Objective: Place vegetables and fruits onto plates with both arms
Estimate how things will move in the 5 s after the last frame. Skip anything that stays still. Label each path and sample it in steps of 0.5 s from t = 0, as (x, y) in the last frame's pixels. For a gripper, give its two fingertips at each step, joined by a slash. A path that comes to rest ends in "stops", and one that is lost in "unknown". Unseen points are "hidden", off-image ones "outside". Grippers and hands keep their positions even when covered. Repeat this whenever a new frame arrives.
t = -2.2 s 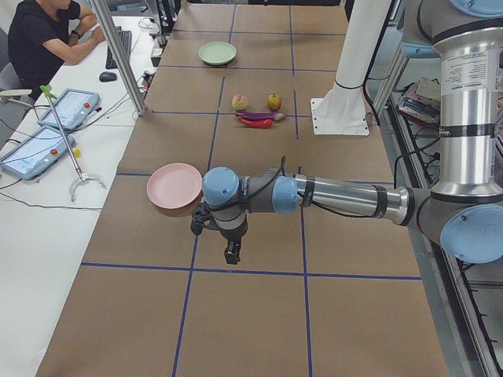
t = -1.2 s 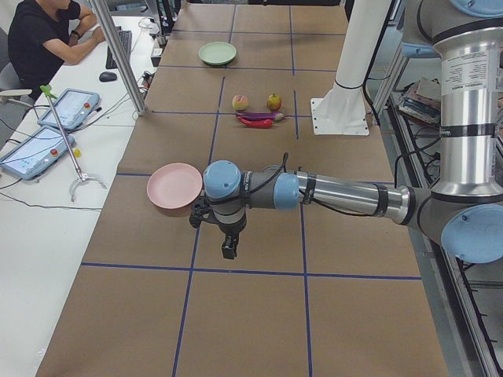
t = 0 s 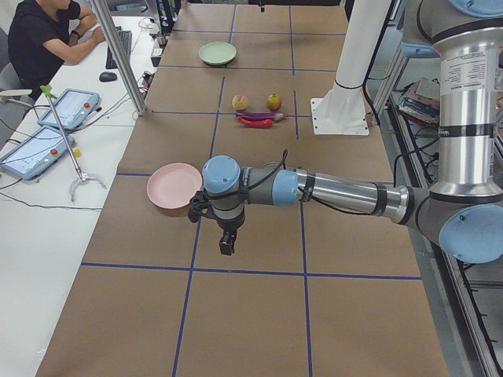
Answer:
red-yellow pomegranate: (273, 102) (273, 102) (273, 102) (273, 102) (273, 100) (271, 94) (252, 68) (236, 51) (227, 45) (218, 43) (215, 44)
robot's left gripper: (231, 251)/(239, 225) (230, 248)/(238, 222) (228, 245)/(237, 220) (228, 245)/(237, 220) (228, 244)/(237, 219) (229, 234)/(237, 208) (233, 200)/(239, 177) (235, 153)/(240, 133) (253, 129)/(257, 113) (272, 116)/(276, 103) (277, 119)/(280, 108)
robot's right gripper: (262, 14)/(260, 8) (254, 40)/(255, 35) (259, 75)/(264, 69) (261, 98)/(268, 90) (267, 107)/(273, 98) (268, 105)/(272, 98) (248, 74)/(252, 67) (228, 50)/(230, 42) (220, 43)/(221, 35) stops

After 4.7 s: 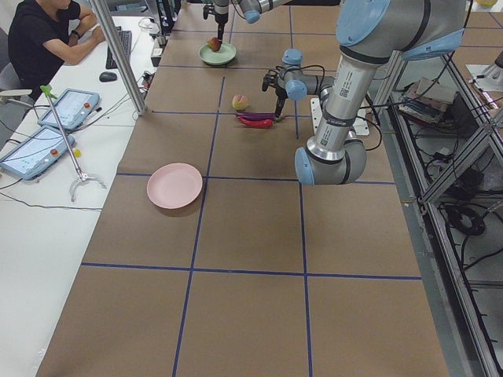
yellow-pink peach: (240, 102) (240, 102) (240, 102) (240, 102) (240, 102) hidden hidden (240, 101) (239, 98) (235, 79) (230, 58)
purple eggplant: (260, 116) (260, 116) (254, 114) (236, 105) (212, 110) (180, 133) (163, 154) (153, 172) (156, 181) stops
robot's left gripper: (276, 117)/(280, 104) (276, 121)/(278, 110) (272, 121)/(274, 114) (257, 111)/(258, 107) (227, 110)/(227, 106) (200, 136)/(200, 132) (181, 161)/(182, 157) (171, 180)/(172, 176) (173, 189)/(176, 180) (188, 186)/(193, 169) (213, 154)/(215, 137)
robot's right gripper: (220, 45)/(222, 35) (221, 45)/(223, 36) (224, 51)/(227, 43) (232, 64)/(236, 57) (240, 82)/(247, 76) (241, 92)/(250, 87) (239, 102)/(248, 95) (236, 106)/(245, 99) (236, 105)/(243, 99) (232, 82)/(238, 77) (228, 62)/(232, 55)

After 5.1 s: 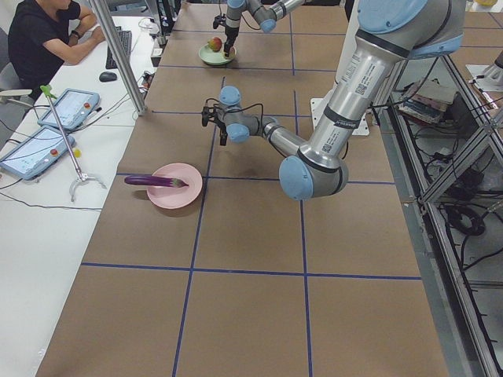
red chili pepper: hidden hidden hidden (255, 123) (252, 124) (219, 141) (186, 158) (173, 168) (173, 174) stops
robot's left gripper: (222, 144)/(224, 128) (239, 121)/(240, 107) (254, 125)/(255, 112) (261, 128)/(262, 118) (260, 126)/(261, 122) (216, 137)/(216, 134) (188, 163)/(188, 160) (178, 175)/(182, 165) (187, 175)/(192, 158) (197, 194)/(209, 174) (202, 242)/(217, 219)
robot's right gripper: (227, 58)/(231, 51) (223, 51)/(227, 43) (224, 50)/(228, 41) (225, 44)/(230, 37) (245, 33)/(248, 28) (253, 25)/(257, 21) (254, 25)/(258, 21) (253, 24)/(258, 20) (256, 23)/(261, 19) (258, 15)/(262, 10) (263, 4)/outside

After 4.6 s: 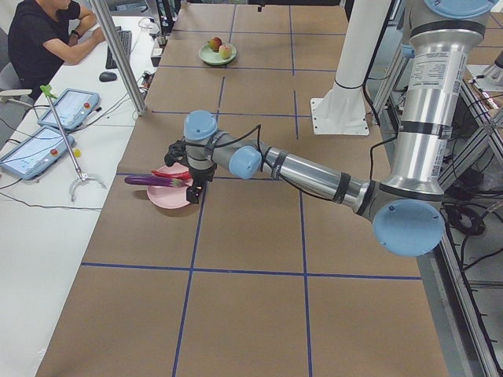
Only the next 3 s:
robot's left gripper: (196, 201)/(209, 181) (208, 249)/(222, 225) (231, 267)/(241, 240) (252, 256)/(256, 228) (262, 256)/(264, 228) stops
robot's right gripper: (259, 13)/(263, 9) (264, 2)/outside outside stops

